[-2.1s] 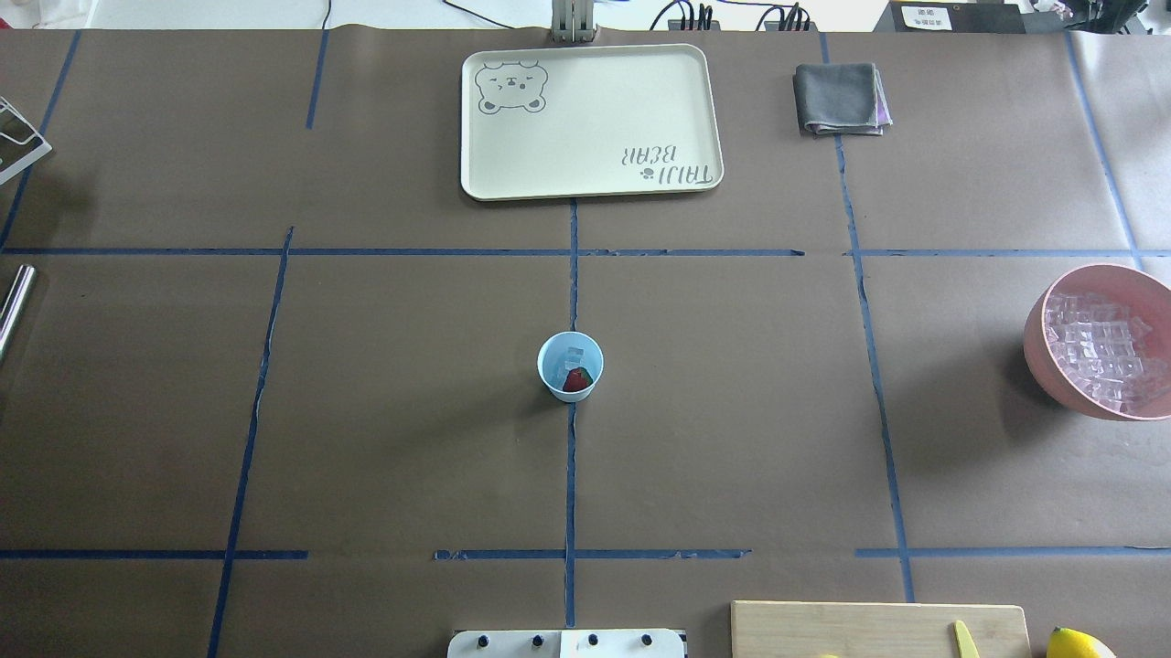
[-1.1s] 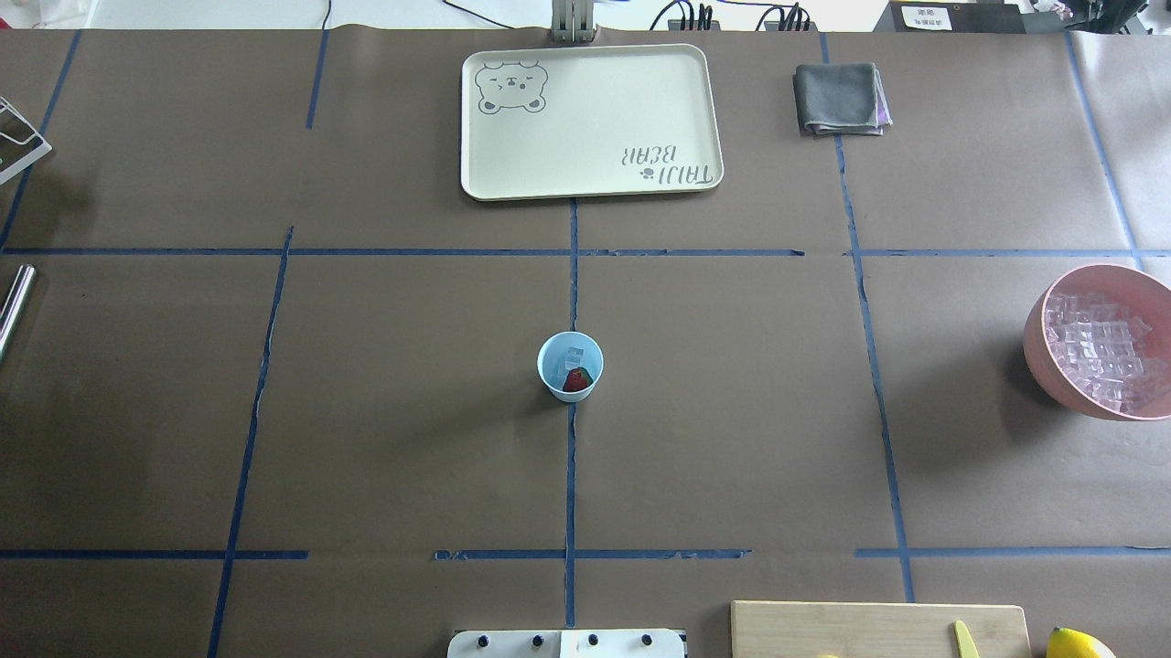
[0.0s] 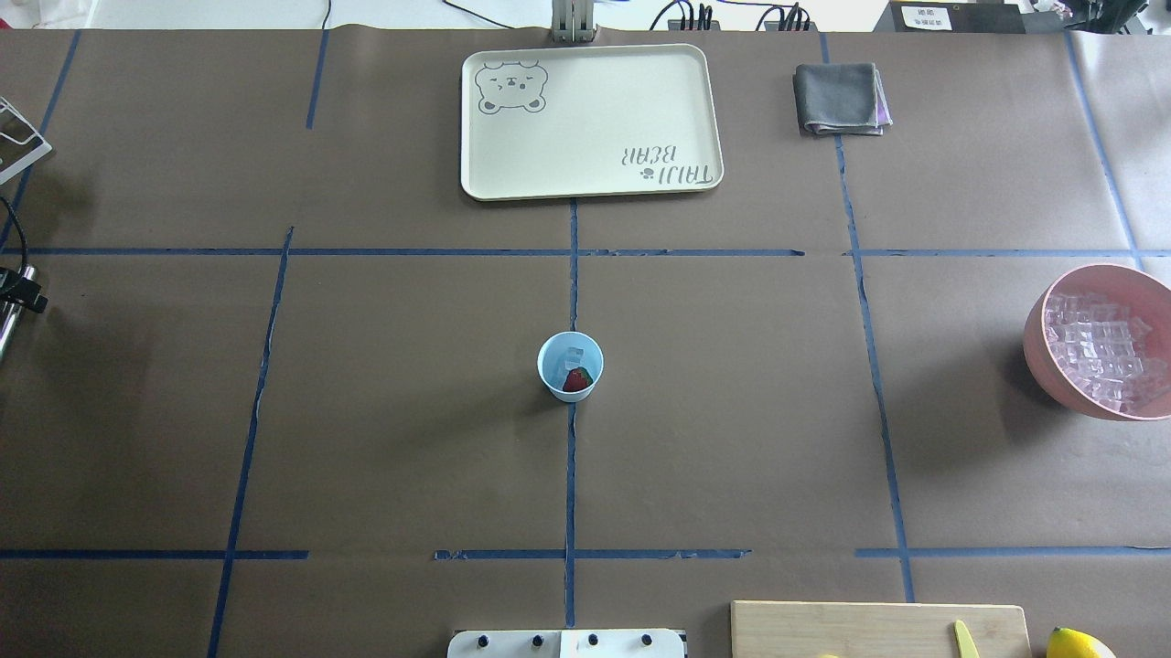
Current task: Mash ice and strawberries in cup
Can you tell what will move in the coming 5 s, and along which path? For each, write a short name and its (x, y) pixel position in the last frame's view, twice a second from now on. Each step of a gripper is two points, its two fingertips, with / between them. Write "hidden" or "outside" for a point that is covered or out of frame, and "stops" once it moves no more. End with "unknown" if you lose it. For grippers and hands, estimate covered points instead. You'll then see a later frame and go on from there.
steel muddler with black tip: (6, 336) (46, 290) (87, 245) (161, 206) (345, 206) (501, 223) (590, 209) (618, 244) (614, 287) (592, 311) (583, 338)
robot's left gripper: outside/(47, 307) (19, 303)/(38, 306) (66, 242)/(84, 248) (176, 147)/(190, 157) (376, 161)/(385, 175) (526, 179)/(534, 201) (619, 164)/(628, 192) (639, 203)/(647, 232) (635, 256)/(642, 284) (603, 275)/(609, 300) (595, 315)/(602, 339)

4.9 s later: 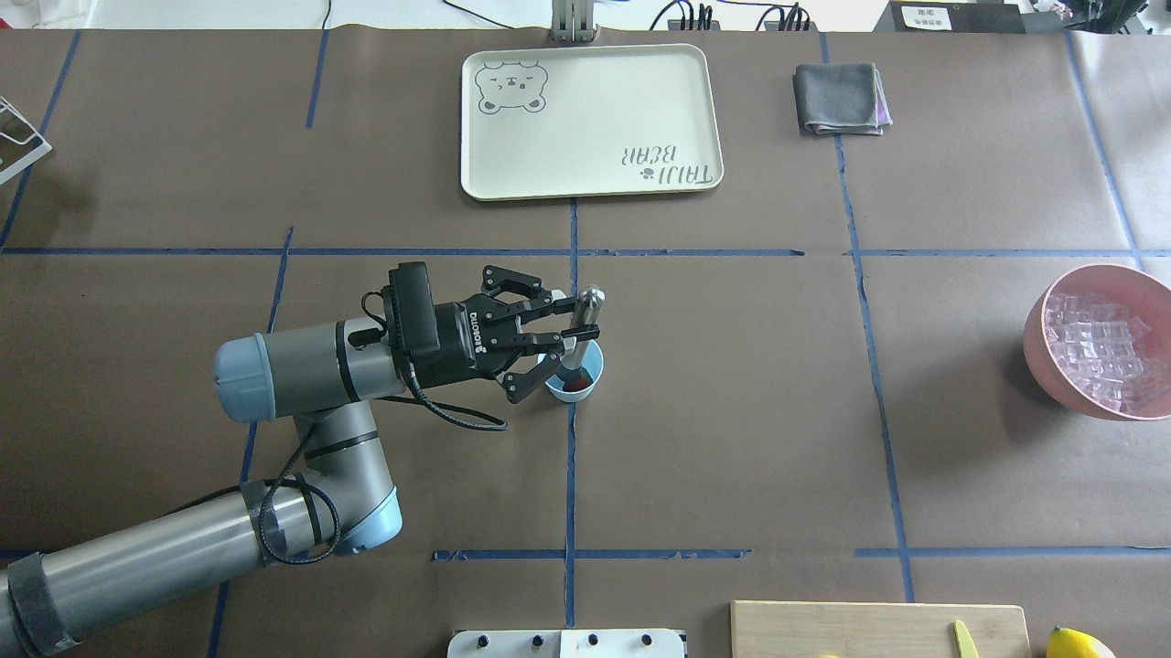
steel muddler with black tip: (582, 336) (585, 343) (588, 282) (604, 247) (524, 255) (392, 271) (256, 279) (118, 283) (35, 297) (19, 322) (12, 338)
robot's left gripper: (595, 308)/(602, 332) (597, 317)/(604, 341) (597, 249)/(606, 273) (626, 199)/(640, 222) (565, 216)/(582, 237) (427, 232)/(445, 250) (262, 219)/(284, 231) (103, 225)/(130, 228) (30, 266)/(55, 266) (27, 288)/(50, 289) (19, 309)/(41, 310)

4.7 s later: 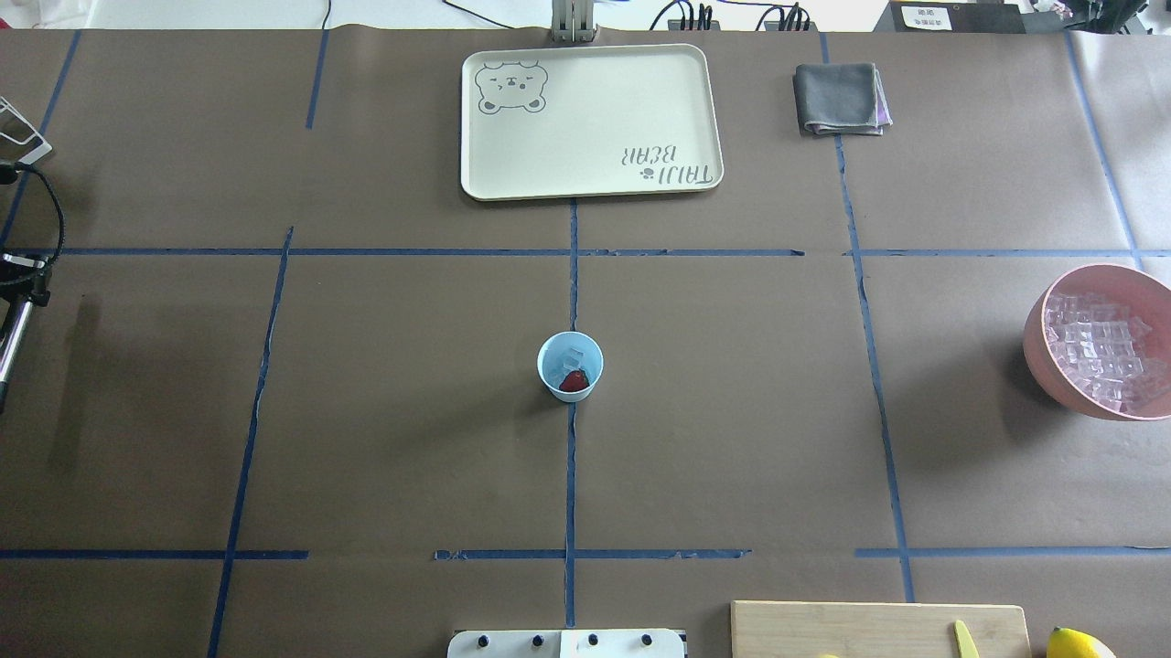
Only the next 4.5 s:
steel muddler with black tip: (15, 333) (10, 342) (9, 347) (20, 350) (33, 353) stops
robot's left gripper: (25, 300)/(47, 301) (18, 312)/(40, 313) (24, 311)/(46, 312) (16, 309)/(60, 312) (1, 304)/(71, 309) outside/(22, 291) outside outside stops

